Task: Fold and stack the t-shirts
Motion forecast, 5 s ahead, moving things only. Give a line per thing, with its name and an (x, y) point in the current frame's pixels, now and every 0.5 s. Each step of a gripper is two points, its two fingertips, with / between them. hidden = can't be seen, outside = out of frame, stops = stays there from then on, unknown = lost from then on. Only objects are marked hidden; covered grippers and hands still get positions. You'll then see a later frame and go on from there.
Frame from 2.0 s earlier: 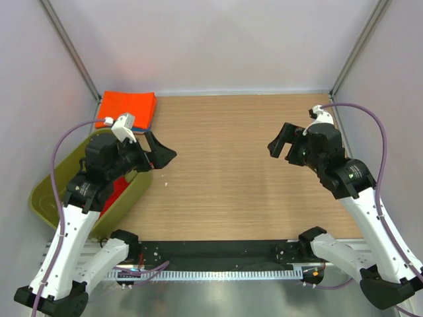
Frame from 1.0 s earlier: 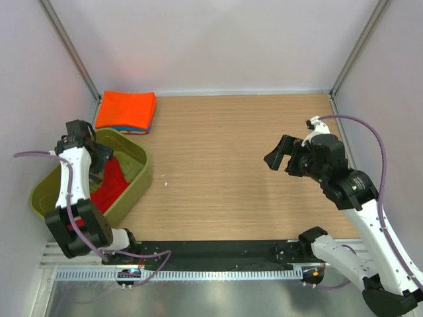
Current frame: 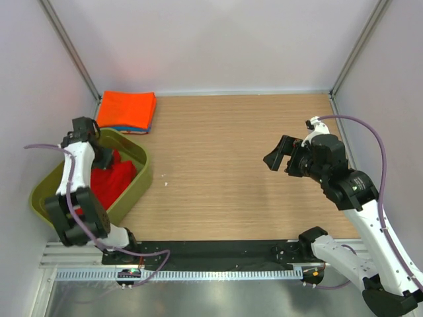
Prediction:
red t-shirt: (106, 184) (112, 158) (111, 78) (209, 151) (235, 170) (236, 171) (237, 171) (257, 133) (257, 174) (249, 192) (249, 193)
robot's left gripper: (111, 166)/(112, 165) (99, 130)/(99, 130) (76, 20)/(76, 20) (220, 99)/(221, 99) (188, 167)/(211, 166) (193, 178)/(212, 176) (201, 184)/(214, 182) (211, 137)/(211, 137) (197, 172)/(197, 172) (185, 180)/(202, 177) (185, 163)/(200, 159)
robot's right gripper: (265, 158)/(287, 162) (265, 156)/(287, 160) (266, 153)/(288, 157) (275, 153)/(297, 159) (271, 173)/(292, 180) (272, 173)/(290, 181) (270, 170)/(282, 180) (323, 109)/(323, 109) (327, 161)/(327, 161) (293, 154)/(306, 163) (293, 145)/(305, 152)

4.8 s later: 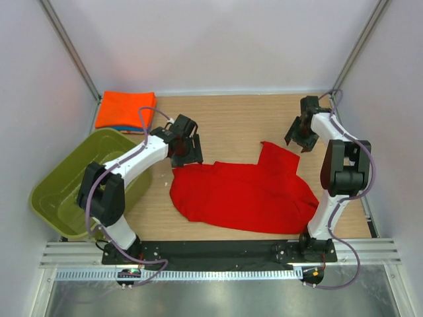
robot's left gripper: (185, 166)/(200, 162) (182, 164)/(197, 160) (183, 164)/(197, 160) (190, 166)/(204, 162) (193, 168)/(207, 163) (193, 168)/(206, 164) (190, 171)/(204, 167) (187, 171)/(201, 166) stops
robot's right gripper: (289, 145)/(302, 151) (294, 152)/(304, 158) (297, 149)/(297, 149) (278, 142)/(290, 148) (269, 148)/(277, 148) (269, 141)/(269, 141) (271, 186)/(279, 186) (283, 164)/(291, 168) (279, 162)/(284, 165) stops

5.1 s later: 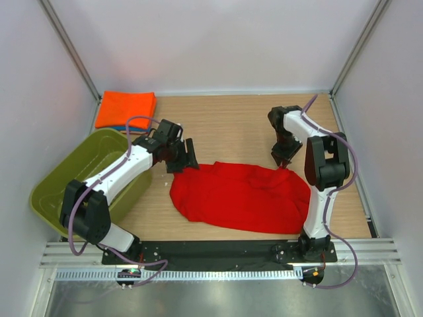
red t-shirt: (246, 197) (246, 197) (251, 195) (271, 188) stops
robot's left gripper: (184, 171)/(198, 167) (184, 171)/(198, 168) (176, 169)/(191, 166) (176, 159)/(191, 157) (197, 157)/(211, 156) (204, 159)/(214, 158) (209, 160)/(209, 160) (203, 187)/(212, 188) (198, 158)/(208, 157) stops
robot's right gripper: (280, 166)/(285, 169) (285, 170)/(285, 170) (304, 158)/(304, 158) (332, 149)/(332, 149) (318, 154)/(318, 154) (313, 154)/(313, 154) (316, 154)/(316, 154) (318, 155)/(318, 155) (312, 153)/(312, 153) stops

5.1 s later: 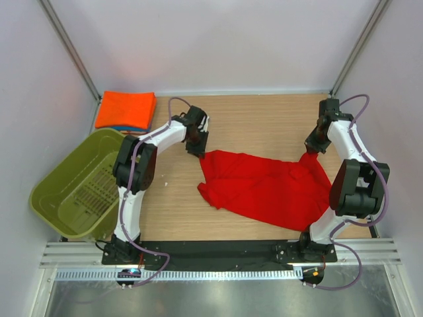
red t-shirt: (271, 188) (267, 158) (268, 121) (273, 148) (269, 173) (257, 170) (248, 143) (256, 118) (261, 128) (261, 155) (245, 158)
robot's left gripper: (201, 157)/(204, 157) (193, 126)/(193, 126) (160, 99)/(160, 99) (148, 99)/(148, 99) (133, 111)/(133, 111) (176, 104)/(176, 104) (178, 99)/(178, 99) (163, 72)/(163, 72) (119, 85)/(119, 85) (149, 78)/(149, 78) (175, 98)/(175, 98)
robot's right gripper: (310, 152)/(310, 152) (328, 124)/(328, 124) (383, 99)/(383, 99) (418, 97)/(418, 97) outside (352, 86)/(352, 86) (315, 87)/(315, 87) (365, 59)/(365, 59) outside (413, 67)/(413, 67) (319, 101)/(319, 101)

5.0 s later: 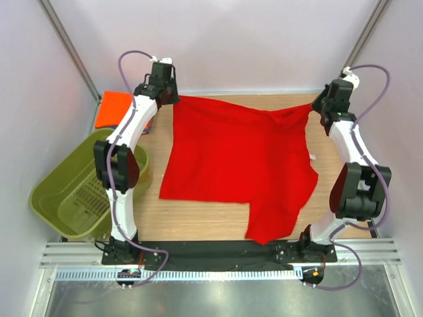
robot's left gripper: (175, 99)/(175, 99) (168, 103)/(168, 103) (168, 106)/(168, 106) (167, 116)/(167, 116) (163, 118)/(169, 118) (188, 118)/(194, 116) (188, 128)/(194, 127) (187, 128)/(193, 127) stops
robot's right gripper: (317, 101)/(317, 101) (307, 104)/(307, 104) (307, 115)/(307, 115) (303, 138)/(303, 138) (306, 141)/(312, 145) (304, 133)/(307, 136) (302, 132)/(306, 136) (300, 131)/(303, 135) (306, 130)/(306, 130) (295, 136)/(297, 138) (290, 128)/(292, 129)

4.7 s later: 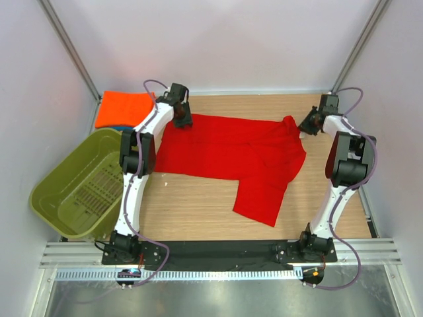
robot's right gripper: (298, 129)/(300, 130) (290, 127)/(292, 129) (305, 120)/(311, 126) (293, 118)/(298, 126) (293, 117)/(293, 117) (297, 105)/(297, 105) (294, 119)/(300, 124) (291, 129)/(291, 129) (298, 129)/(298, 129) (296, 124)/(304, 126) (299, 123)/(306, 127)

